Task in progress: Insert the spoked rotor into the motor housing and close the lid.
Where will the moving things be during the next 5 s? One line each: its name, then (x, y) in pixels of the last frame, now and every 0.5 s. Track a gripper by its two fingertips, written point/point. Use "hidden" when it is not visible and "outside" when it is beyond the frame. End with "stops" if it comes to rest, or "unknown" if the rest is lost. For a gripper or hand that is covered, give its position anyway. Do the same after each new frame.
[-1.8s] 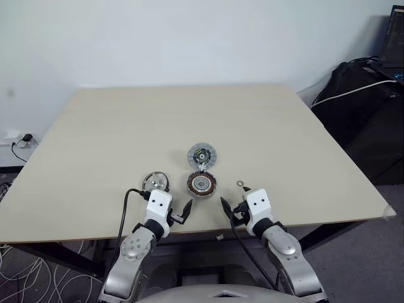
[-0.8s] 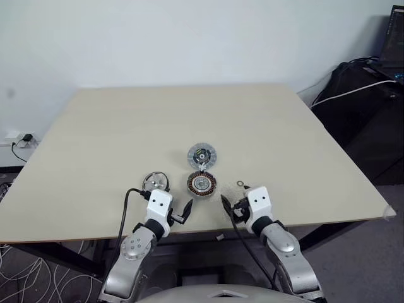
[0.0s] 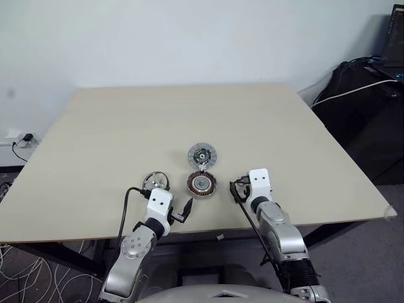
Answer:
small metal ring: (240, 184) hidden hidden (220, 174) (201, 181) (199, 182) (198, 183) (198, 183) hidden hidden (198, 183)
right gripper: (230, 183)/(249, 179) (229, 184)/(246, 180) (235, 183)/(240, 181) (218, 176)/(223, 173) (199, 183)/(204, 180) (197, 184)/(201, 180) stops

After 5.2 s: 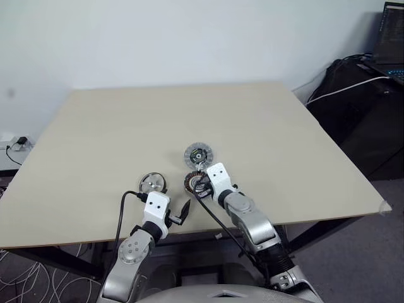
silver spoked rotor: (153, 184) (153, 184) (153, 184) (153, 184) (155, 183) (157, 182) (157, 181) (158, 178) (169, 177) (189, 175) (201, 175)
left gripper: (166, 189)/(190, 199) (165, 188)/(189, 198) (124, 193)/(151, 186) (128, 193)/(152, 184) (145, 189)/(159, 182) (157, 184)/(162, 181) (161, 183)/(166, 181) (158, 184)/(163, 181) (167, 183)/(171, 181) (185, 183)/(189, 181) (195, 182)/(200, 181)
right gripper: (196, 184)/(201, 181) (196, 181)/(200, 178) (214, 180)/(217, 177) (213, 181)/(216, 179) (212, 182)/(215, 180) (212, 182)/(214, 181) (213, 182)/(215, 181) (213, 182)/(215, 181) (213, 184)/(215, 182) (215, 187)/(216, 185) (216, 189)/(218, 187)

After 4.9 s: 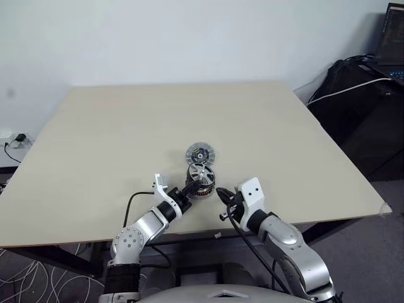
silver spoked rotor: (201, 175) (201, 177) (201, 180) stops
left gripper: (196, 182)/(200, 181) (194, 182)/(199, 181) (193, 181)/(197, 180) (173, 178)/(183, 175) (178, 180)/(182, 178) (185, 189)/(188, 189) (188, 198)/(191, 198) (188, 197)/(191, 197) (188, 196)/(191, 196) (186, 197)/(189, 197) (184, 198)/(187, 198)
right gripper: (216, 189)/(218, 187) (216, 189)/(217, 187) (215, 189)/(217, 187) (214, 185)/(216, 183) (205, 181)/(208, 179) (198, 179)/(200, 177) (198, 183)/(202, 179) (202, 190)/(209, 182) (205, 198)/(215, 184) (204, 197)/(210, 179) (201, 197)/(204, 176)

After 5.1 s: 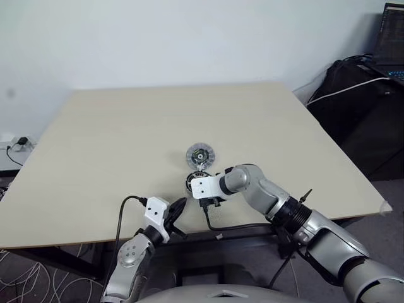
silver spoked rotor: (200, 183) (200, 184) (201, 187) (203, 191) (205, 193) (204, 191) (204, 191) (205, 191) stops
motor housing with copper coils: (200, 185) (200, 186) (201, 188) (202, 192) (204, 194) (204, 193) (204, 193) (205, 193) stops
round grey motor lid: (200, 156) (200, 159) (205, 160) (217, 166) (227, 170) (224, 170) (224, 170) (226, 171) (227, 172) (230, 174) (235, 181)
right gripper: (201, 197)/(204, 176) (201, 198)/(203, 175) (201, 200)/(203, 176) (201, 201)/(203, 179) (200, 203)/(203, 182) (187, 195)/(195, 184) (186, 195)/(194, 185) (197, 200)/(202, 184) (205, 204)/(208, 183) (207, 204)/(208, 181) (202, 205)/(211, 184)

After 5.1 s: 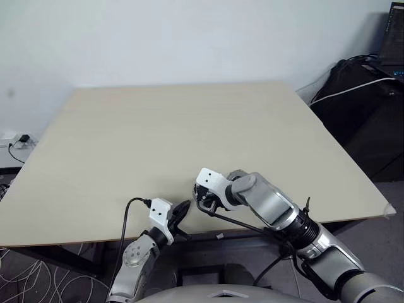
round grey motor lid: (237, 183) (235, 186) (232, 187) (232, 189) (233, 189) (233, 187) (223, 186) (208, 189) (208, 193) stops
right gripper: (201, 205)/(211, 184) (196, 207)/(208, 187) (188, 199)/(199, 183) (184, 164)/(191, 157) (234, 166)/(241, 160) (239, 186)/(246, 179) (216, 188)/(223, 180) (195, 185)/(202, 177) (213, 163)/(218, 160) (207, 181)/(215, 172) (195, 199)/(207, 182)

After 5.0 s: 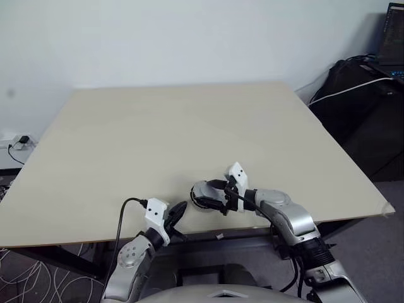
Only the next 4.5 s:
left gripper: (184, 201)/(187, 201) (183, 200)/(185, 200) (182, 199)/(185, 199) (182, 200)/(184, 200) (181, 200)/(184, 200) (181, 200)/(184, 200) (181, 201)/(184, 201) (181, 202)/(184, 202) (181, 200)/(183, 200) (186, 187)/(189, 187)

